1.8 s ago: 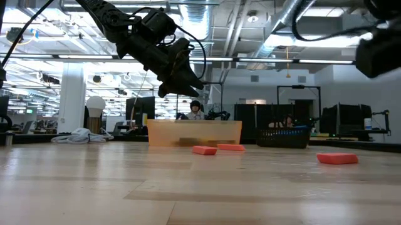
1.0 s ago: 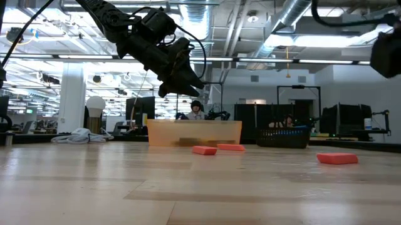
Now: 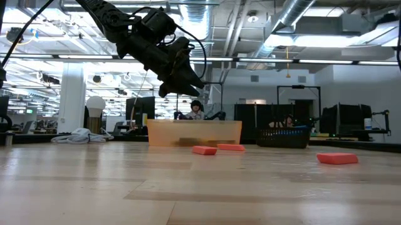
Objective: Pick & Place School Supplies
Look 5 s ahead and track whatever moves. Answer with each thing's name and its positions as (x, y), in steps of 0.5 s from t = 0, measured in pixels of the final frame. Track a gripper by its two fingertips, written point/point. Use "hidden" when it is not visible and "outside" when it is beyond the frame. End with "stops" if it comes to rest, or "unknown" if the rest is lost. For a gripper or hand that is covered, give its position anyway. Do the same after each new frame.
robot's left gripper: (199, 94)/(203, 87) (199, 94)/(203, 86) (205, 60)/(206, 50) (218, 40)/(218, 34) (199, 96)/(199, 96) (201, 125)/(201, 125) (206, 131)/(206, 131) (205, 135)/(205, 135) (202, 145)/(202, 145) (183, 159)/(183, 159) (205, 128)/(205, 128)
robot's right gripper: outside outside outside outside/(350, 9) outside outside outside outside outside outside outside

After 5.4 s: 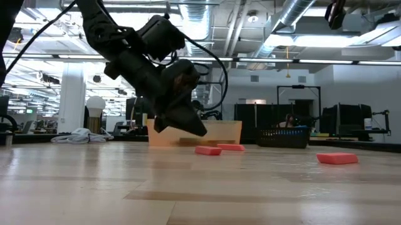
robot's left gripper: (204, 134)/(204, 134) (200, 144)/(200, 144) (201, 148)/(201, 148) (199, 151)/(199, 151) (181, 165)/(181, 165) (213, 124)/(213, 124) (210, 135)/(210, 135) (206, 145)/(206, 145) (209, 149)/(209, 149) (201, 156)/(201, 156) (193, 163)/(193, 163)

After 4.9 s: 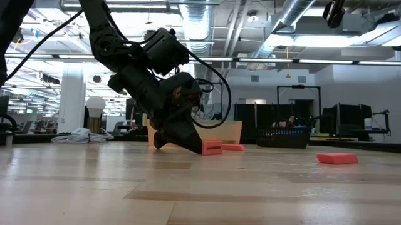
pink eraser: (212, 148) (212, 148) (212, 148) (212, 148) (212, 148) (212, 148) (212, 148) (212, 148) (212, 148) (236, 102) (254, 67)
robot's left gripper: (194, 162)/(194, 162) (191, 158)/(191, 158) (195, 119)/(199, 110) (186, 103)/(193, 91) (186, 124)/(197, 113) (189, 123)/(202, 112) (202, 141)/(215, 132) (197, 142)/(210, 134) (203, 154)/(215, 147) (212, 155)/(214, 154) (252, 25)/(253, 22)
robot's right gripper: outside outside outside outside outside/(304, 6) outside/(309, 7) outside/(313, 4) outside/(314, 5) outside/(314, 5) outside/(314, 4) outside

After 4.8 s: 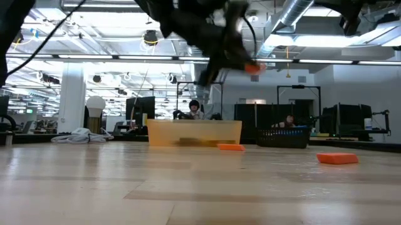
robot's left gripper: (255, 72)/(256, 70) outside outside outside outside outside outside outside stops
robot's right gripper: outside/(314, 1) outside outside/(268, 1) outside outside outside outside outside outside outside outside

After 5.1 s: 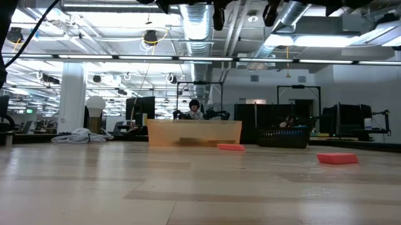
robot's left gripper: outside outside (213, 21)/(214, 15) (218, 25)/(218, 19) (219, 23)/(220, 16) (220, 21)/(221, 14) (221, 19)/(222, 12) (222, 18)/(222, 11) (222, 18)/(222, 11) (210, 64)/(212, 58) (207, 77)/(209, 71)
robot's right gripper: outside outside outside outside outside outside outside outside outside (330, 74)/(330, 74) (340, 115)/(340, 115)

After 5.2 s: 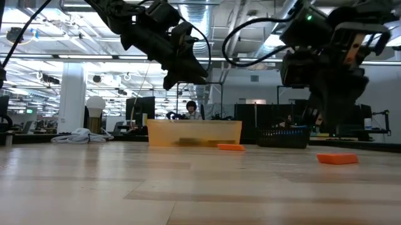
pink eraser: (337, 158) (337, 158) (337, 158) (336, 157) (330, 154) (334, 156) (335, 157) (329, 155) (323, 153) stops
robot's right gripper: (329, 124)/(329, 124) (320, 129)/(320, 129) (332, 130)/(332, 130) (329, 148)/(329, 148) (314, 147)/(314, 147) (321, 135)/(321, 135) (328, 148)/(328, 148) (313, 150)/(313, 150) (306, 149)/(306, 149) (272, 123)/(272, 124) (297, 80)/(288, 98)

